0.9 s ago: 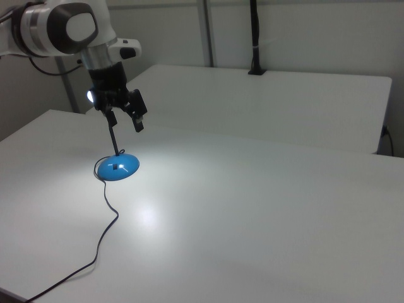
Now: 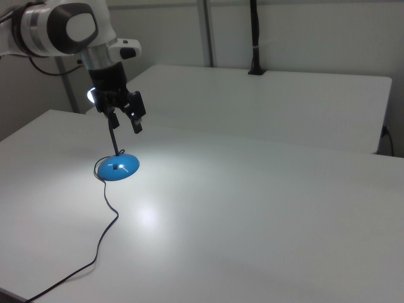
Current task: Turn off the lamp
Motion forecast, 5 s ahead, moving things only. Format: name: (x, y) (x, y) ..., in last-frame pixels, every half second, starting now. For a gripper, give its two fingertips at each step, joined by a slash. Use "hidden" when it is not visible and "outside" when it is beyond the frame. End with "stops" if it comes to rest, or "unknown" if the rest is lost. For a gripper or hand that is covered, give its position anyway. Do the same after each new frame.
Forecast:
gripper: (139, 131)/(118, 127) (129, 133)/(129, 132) (129, 134)/(129, 134) (126, 143)/(126, 143) (121, 152)/(121, 152) (115, 161)/(115, 161) (114, 165)/(114, 165) (115, 166)/(115, 166) (115, 166)/(115, 166) (113, 176)/(113, 176) (109, 181)/(109, 181)

